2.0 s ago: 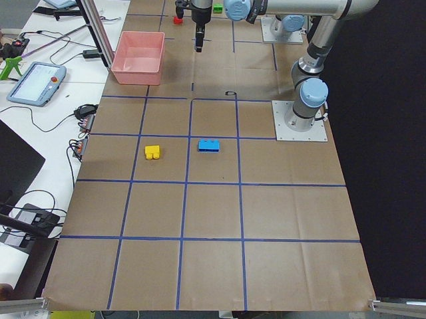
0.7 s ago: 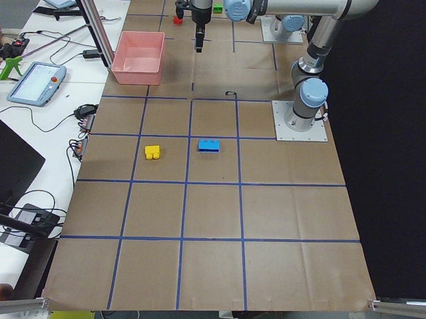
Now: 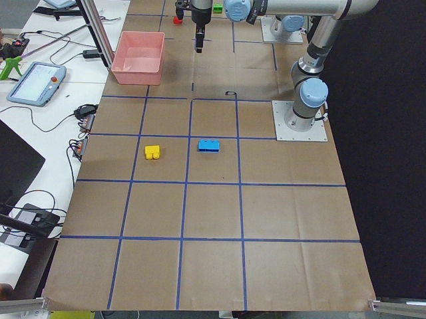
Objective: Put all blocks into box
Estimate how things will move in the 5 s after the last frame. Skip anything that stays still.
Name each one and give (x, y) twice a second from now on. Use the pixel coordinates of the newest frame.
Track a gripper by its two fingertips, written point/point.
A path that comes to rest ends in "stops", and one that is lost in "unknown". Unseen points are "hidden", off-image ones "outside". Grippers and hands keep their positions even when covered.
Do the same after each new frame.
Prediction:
robot's left gripper: (199, 53)/(200, 39) (199, 54)/(200, 41) (200, 74)/(200, 60) (208, 108)/(208, 91) (220, 128)/(219, 110) (219, 139)/(218, 122) (214, 151)/(213, 135) (212, 154)/(211, 138) (210, 153)/(209, 137) (206, 154)/(206, 138) (205, 153)/(205, 140)
robot's right gripper: outside outside outside outside outside outside outside outside outside (214, 6)/outside (216, 7)/(216, 1)

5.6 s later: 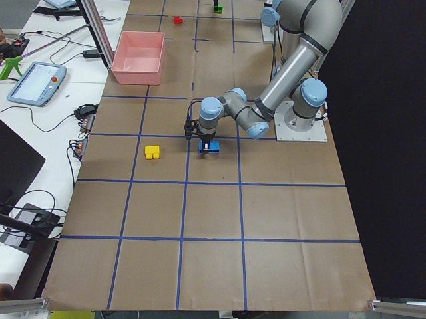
blue block: (209, 146) (196, 139) (182, 119) (169, 91) (156, 63) (149, 55) (147, 63) (146, 71) hidden hidden (146, 72)
green block: (218, 9) (218, 9) hidden hidden hidden hidden hidden hidden hidden hidden (132, 66)
robot's left gripper: (204, 152)/(204, 142) (193, 149)/(194, 138) (170, 123)/(171, 112) (150, 77)/(151, 67) (145, 52)/(146, 43) (145, 63)/(146, 55) (142, 62)/(143, 50) (135, 61)/(136, 49) (129, 86)/(133, 71) (136, 120)/(139, 103) (147, 155)/(152, 137)
robot's right gripper: (217, 10)/(216, 3) (218, 10)/(218, 5) (218, 9)/(217, 4) outside outside outside outside (144, 20)/(142, 18) (138, 37)/(135, 34) (139, 37)/(134, 33) (145, 16)/(142, 11)

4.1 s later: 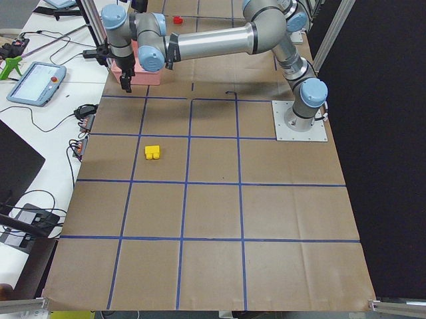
yellow block: (152, 152) (152, 152) (152, 152) (152, 152) (153, 152) (154, 153) (155, 153) (155, 153) (155, 153) (148, 145) (133, 127)
red block: (178, 20) (178, 20) (178, 20) (178, 20) (178, 20) (178, 20) (178, 20) (178, 18) (177, 15) (173, 12) (165, 9)
robot's left gripper: (130, 92)/(133, 77) (138, 126)/(141, 109) (149, 160)/(153, 142) (146, 153)/(150, 136) (145, 159)/(149, 143) (148, 163)/(152, 147) (152, 163)/(155, 147) (155, 163)/(158, 147) (154, 162)/(157, 148) (151, 160)/(153, 149) (132, 145)/(135, 134)
robot's right gripper: (137, 38)/(134, 35) (139, 36)/(134, 32) (148, 10)/(146, 4) outside (175, 4)/outside (176, 17)/(176, 9) (177, 23)/(177, 15) (177, 23)/(177, 18) (177, 23)/(177, 20) (173, 10)/(173, 7) (163, 2)/(163, 0)

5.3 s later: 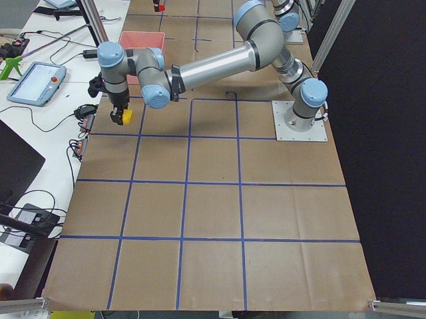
yellow block: (125, 116) (124, 88) (125, 70) (129, 63) (133, 57) (137, 57) (140, 61) (144, 65) stops
red block: (160, 7) hidden hidden hidden (140, 55) stops
robot's left gripper: (121, 124)/(125, 113) (120, 92)/(122, 83) (123, 76)/(124, 67) (127, 71)/(127, 62) (133, 63)/(132, 55) (136, 62)/(133, 53) (132, 59)/(130, 46) (134, 59)/(137, 46) (161, 60)/(165, 47) (179, 59)/(182, 46) (184, 57)/(187, 44)
robot's right gripper: (157, 12)/(158, 11) (146, 28)/(147, 28) (142, 29)/(144, 30) (142, 26)/(144, 27) (142, 26)/(144, 27) (143, 14)/(145, 14) outside outside outside outside outside

